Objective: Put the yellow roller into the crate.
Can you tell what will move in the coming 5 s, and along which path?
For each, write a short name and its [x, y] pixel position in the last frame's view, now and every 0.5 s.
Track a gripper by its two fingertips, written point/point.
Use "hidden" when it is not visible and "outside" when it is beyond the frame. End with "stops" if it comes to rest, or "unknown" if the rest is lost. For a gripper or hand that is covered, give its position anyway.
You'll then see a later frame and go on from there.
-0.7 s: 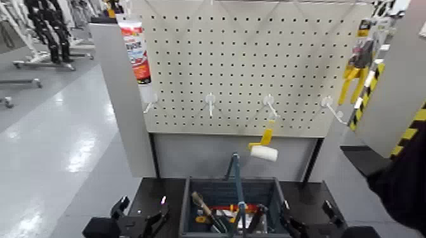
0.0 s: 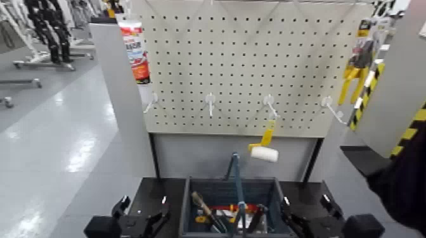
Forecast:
yellow paint roller: [265, 146] [267, 146] [269, 145] [266, 144] [266, 144] [267, 144] [267, 144] [268, 145] [269, 146] [271, 144] [277, 145]
robot's right gripper: [284, 204]/[323, 200] [283, 186]/[317, 175] [280, 171]/[310, 156] [277, 159]/[302, 141] [270, 151]/[292, 134] [263, 146]/[281, 130] [261, 138]/[269, 132] [264, 135]/[264, 135] [265, 134]/[265, 134] [267, 132]/[268, 131] [274, 132]/[274, 131]

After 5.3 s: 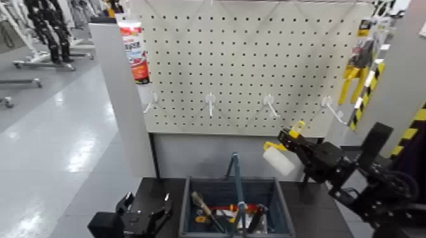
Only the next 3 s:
yellow paint roller: [283, 150] [274, 167] [266, 185] [258, 196] [233, 217] [231, 222] [232, 222]
robot's right gripper: [281, 136]/[282, 135] [287, 155]/[287, 154] [273, 171]/[273, 171] [258, 179]/[259, 179] [258, 179]/[268, 176] [266, 181]/[287, 175] [279, 180]/[311, 176]

